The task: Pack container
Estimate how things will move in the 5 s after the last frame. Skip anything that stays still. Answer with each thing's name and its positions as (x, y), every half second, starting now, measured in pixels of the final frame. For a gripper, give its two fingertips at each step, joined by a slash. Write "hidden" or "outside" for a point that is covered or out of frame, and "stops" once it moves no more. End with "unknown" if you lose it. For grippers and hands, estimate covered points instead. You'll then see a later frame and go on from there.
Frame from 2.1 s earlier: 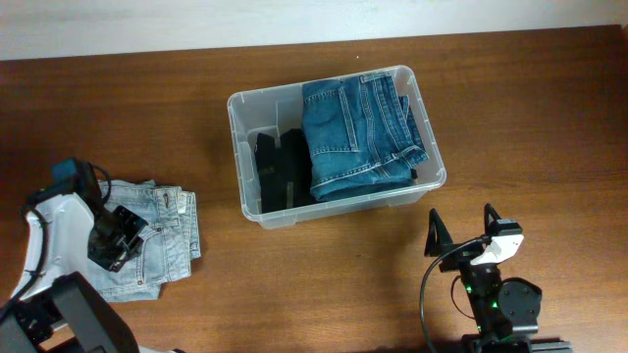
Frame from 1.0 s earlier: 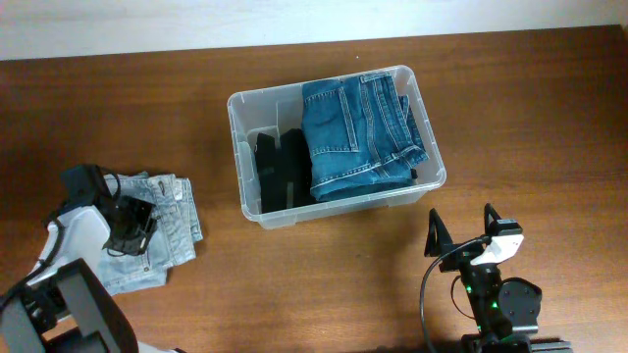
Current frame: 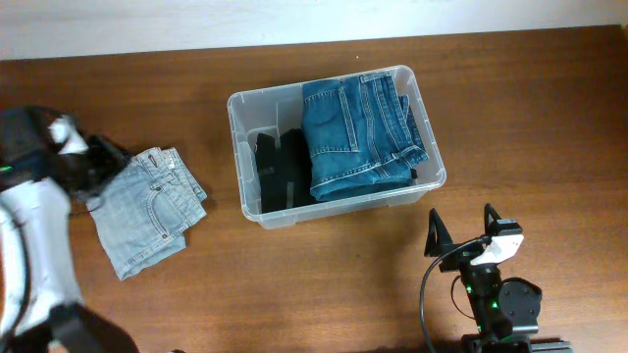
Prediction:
folded light blue jeans: (144, 208) (144, 208) (144, 208) (144, 208) (144, 208) (146, 205) (149, 191) (176, 159) (223, 119) (285, 115) (304, 124)
robot's left gripper: (114, 171)/(130, 154) (68, 238)/(95, 204) (88, 249)/(112, 218) (87, 243)/(110, 211) (100, 235)/(120, 206) (116, 221)/(123, 211) (122, 204)/(123, 202) (104, 123)/(106, 121) (179, 82)/(183, 82) (268, 100)/(272, 99) (293, 109)/(297, 107)

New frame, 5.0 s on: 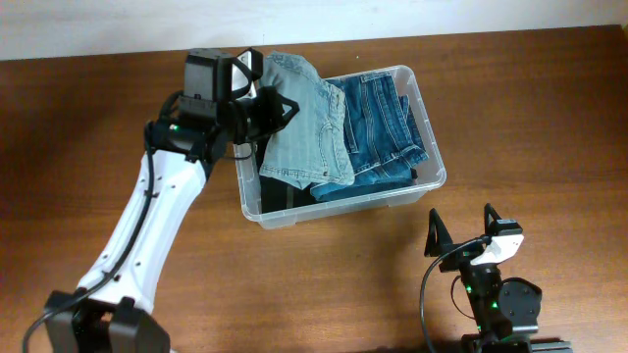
folded light blue jeans: (304, 124) (306, 131) (300, 139) (293, 146) (289, 152) stops
robot's left gripper: (293, 109)/(297, 107) (282, 128)/(294, 122) (248, 148)/(278, 137) (247, 115)/(266, 112) (273, 162)/(273, 162) (276, 172)/(276, 172) (287, 105)/(287, 105) (291, 124)/(291, 124) (289, 119)/(289, 119) (313, 169)/(313, 169) (305, 166)/(305, 166)

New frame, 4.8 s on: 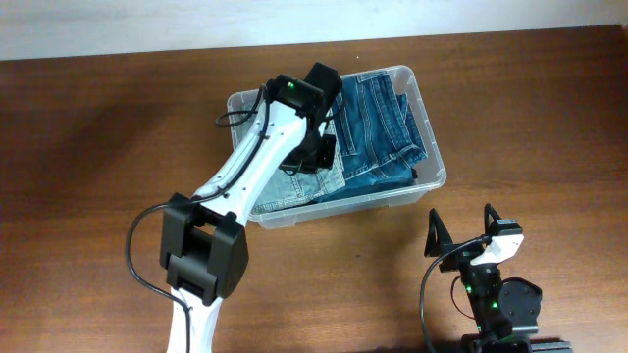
robot's left gripper: (313, 172)/(313, 172) (286, 158)/(286, 158) (264, 164)/(264, 164) (265, 164)/(265, 164) (215, 143)/(274, 147) (179, 158)/(249, 163) (144, 192)/(220, 201) (144, 203)/(218, 219) (176, 193)/(238, 223) (167, 199)/(229, 218) (167, 210)/(227, 225)

